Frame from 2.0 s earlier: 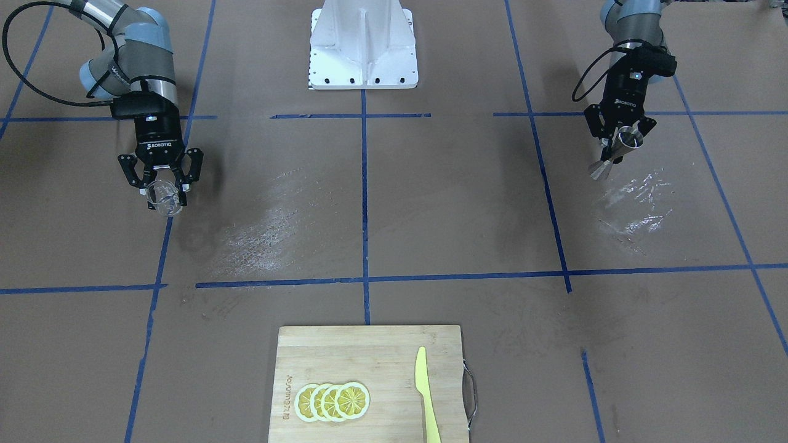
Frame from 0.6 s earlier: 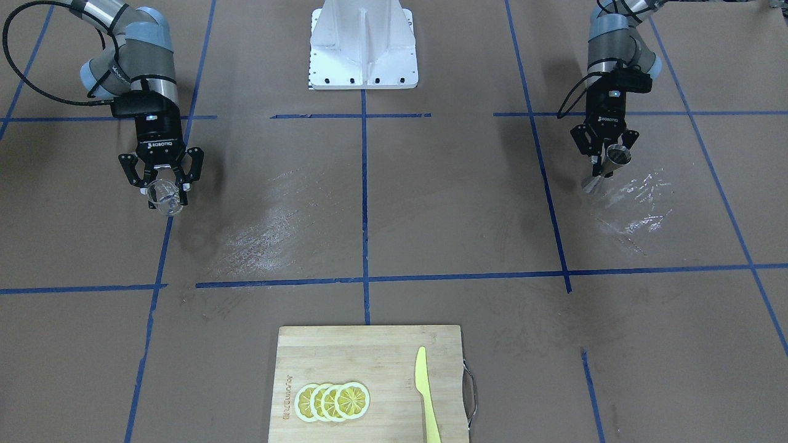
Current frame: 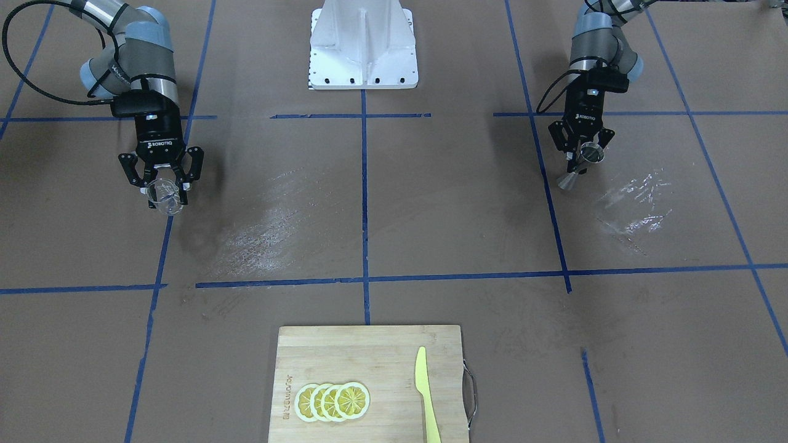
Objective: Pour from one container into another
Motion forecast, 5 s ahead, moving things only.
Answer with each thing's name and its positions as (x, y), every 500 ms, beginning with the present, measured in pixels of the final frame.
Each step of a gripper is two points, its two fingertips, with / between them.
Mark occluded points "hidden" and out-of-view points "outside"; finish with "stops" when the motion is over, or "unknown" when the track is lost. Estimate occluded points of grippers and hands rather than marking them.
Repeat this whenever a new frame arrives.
robot's left gripper: (581, 175)/(572, 173) (574, 172)/(565, 171) (573, 172)/(564, 171) (572, 172)/(563, 171) (572, 172)/(563, 171) (571, 172)/(561, 171) (575, 172)/(557, 169) (589, 167)/(551, 160) (596, 159)/(557, 151) (609, 152)/(568, 142) (635, 162)/(587, 150)

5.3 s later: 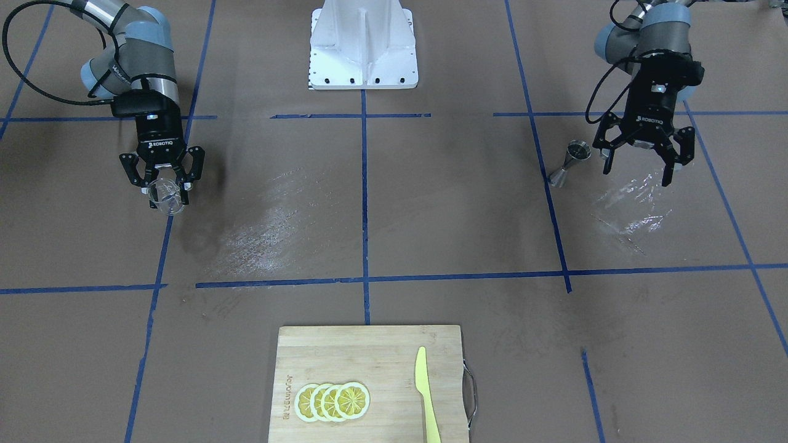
small clear glass cup: (166, 196) (165, 196) (164, 197) (163, 198) (164, 197) (164, 194) (162, 187) (160, 180) (154, 181) (144, 191) (145, 198)
robot's left gripper: (666, 189)/(611, 177) (742, 227)/(680, 214) outside outside outside outside outside outside/(784, 146) stops
robot's right gripper: (185, 205)/(158, 209) (184, 205)/(157, 209) (183, 206)/(156, 209) (181, 207)/(154, 210) (182, 206)/(154, 209) (186, 204)/(158, 208) (191, 202)/(164, 206) (192, 192)/(164, 197) (164, 183)/(135, 188) (158, 199)/(131, 202) (160, 207)/(134, 210)

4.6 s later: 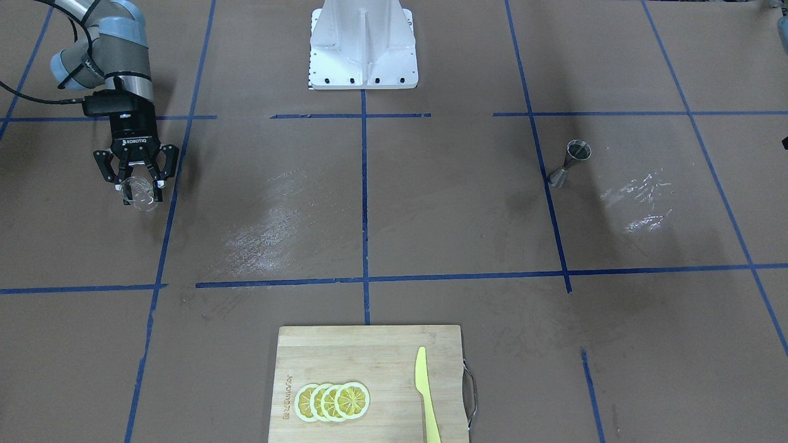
small clear glass cup: (142, 193) (146, 198) (150, 199) stops
robot's right gripper: (158, 202)/(131, 205) (161, 208)/(135, 210) (167, 208)/(142, 211) (176, 206)/(152, 210) (187, 200)/(145, 206) (191, 196)/(145, 203) (178, 191)/(127, 198) (148, 208)/(91, 215) (43, 215)/outside outside outside

